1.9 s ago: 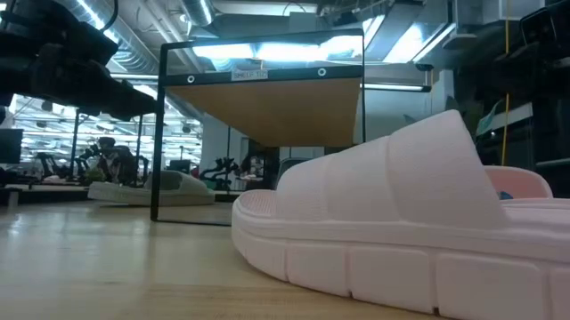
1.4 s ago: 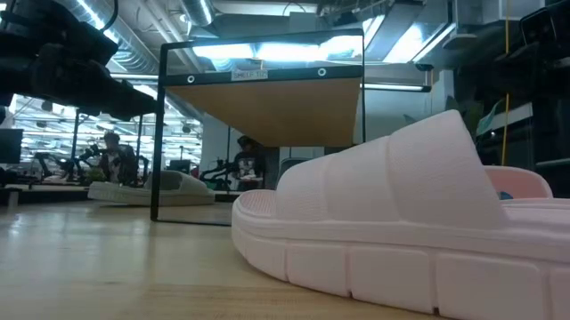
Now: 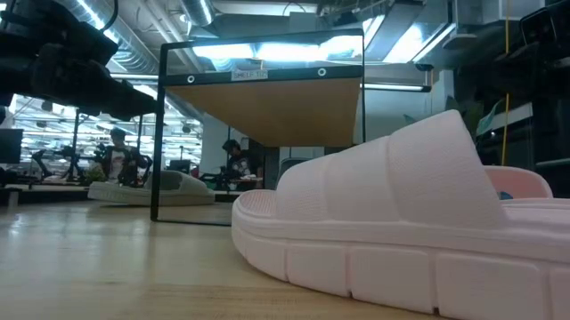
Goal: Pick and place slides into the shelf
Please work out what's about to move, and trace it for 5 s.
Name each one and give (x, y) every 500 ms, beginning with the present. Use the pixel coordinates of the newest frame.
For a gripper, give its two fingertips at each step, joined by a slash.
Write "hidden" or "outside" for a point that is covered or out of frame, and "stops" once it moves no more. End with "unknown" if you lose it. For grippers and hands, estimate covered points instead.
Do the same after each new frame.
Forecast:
robot's left gripper: (165, 108)/(156, 103) (165, 108)/(156, 103) (165, 108)/(156, 103) (165, 107)/(156, 102) (170, 92)/(165, 81) (168, 52)/(167, 51) (170, 27)/(170, 27) (193, 15)/(193, 15) (193, 21)/(193, 21) (194, 25)/(194, 25) (194, 26)/(194, 26)
robot's right gripper: (456, 70)/(455, 70) (456, 70)/(455, 70) (456, 70)/(455, 70) (456, 69)/(455, 70) (453, 68)/(452, 69) (454, 47)/(454, 48) (456, 25)/(456, 26) outside (474, 29)/(474, 29) (499, 85)/(499, 85) (511, 99)/(511, 99)

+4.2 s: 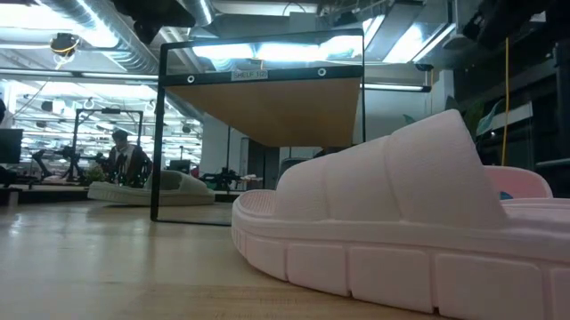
robot's right gripper: (479, 42)/(479, 42) (518, 93)/(518, 93) (524, 109)/(524, 109) (506, 123)/(496, 123) (510, 129)/(495, 128) (512, 158)/(503, 154) (504, 164)/(496, 159) (490, 165)/(484, 159) (487, 180)/(480, 172) (486, 185)/(481, 176) (487, 176)/(482, 166)

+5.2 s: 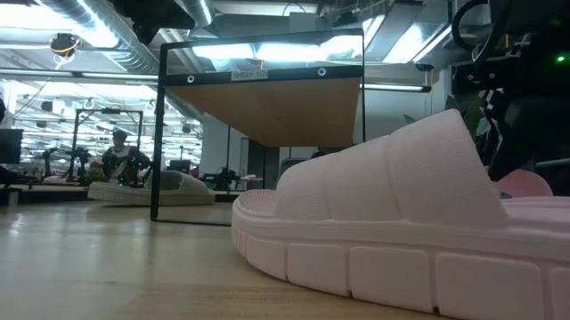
pink slide sandal: (520, 194) (518, 191) (517, 158) (497, 122) (450, 81) (404, 39) (384, 37) (369, 57) (350, 68) (341, 89) (337, 98)
robot's right gripper: (486, 175)/(481, 166) (482, 170)/(482, 169) (480, 156)/(480, 155) (461, 100)/(461, 100) (418, 52)/(418, 52) (378, 15)/(377, 15) (362, 21)/(362, 21) (340, 47)/(340, 47) (322, 49)/(321, 48) (310, 68)/(310, 68) (305, 70)/(304, 70)

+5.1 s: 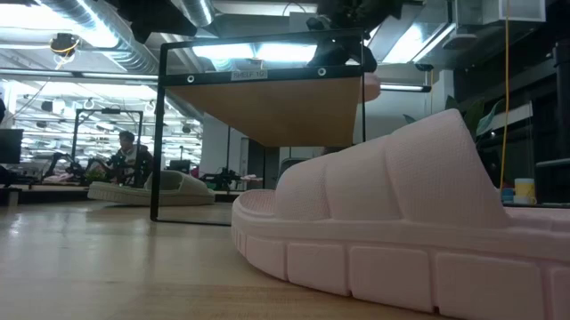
pink slide sandal: (337, 100) (337, 101) (333, 113) (333, 114) (333, 113) (331, 113) (326, 112) stops
robot's right gripper: (305, 70)/(304, 69) (304, 77)/(304, 76) (301, 89)/(300, 89) (303, 90)/(303, 89) (302, 88)/(301, 88) (300, 86)/(299, 86) (295, 82)/(295, 81) (291, 94)/(291, 94) stops

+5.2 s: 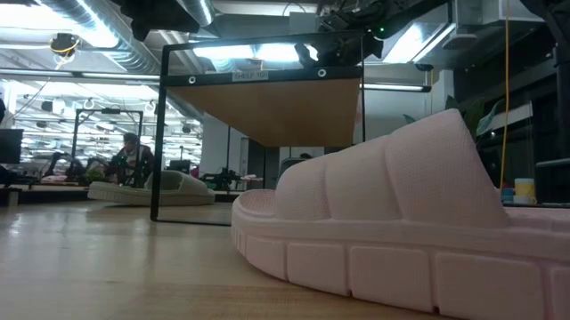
robot's right gripper: (291, 94)/(288, 91) (295, 98)/(290, 94) (292, 96)/(287, 92) (294, 82)/(290, 79) (305, 90)/(305, 90) (333, 105)/(333, 105) (356, 116)/(356, 116) (358, 118)/(358, 118) (348, 117)/(348, 117) (358, 110)/(358, 110) (348, 55)/(348, 55)

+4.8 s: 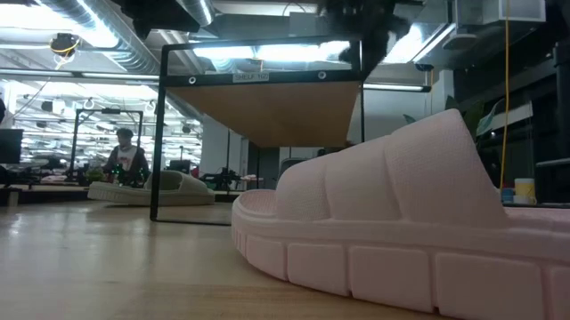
robot's right gripper: (352, 84)/(352, 84) (352, 16)/(352, 16) (367, 33)/(367, 33) outside outside outside (497, 43)/(497, 43) (459, 76)/(458, 76) outside outside/(436, 9) (498, 87)/(440, 83)

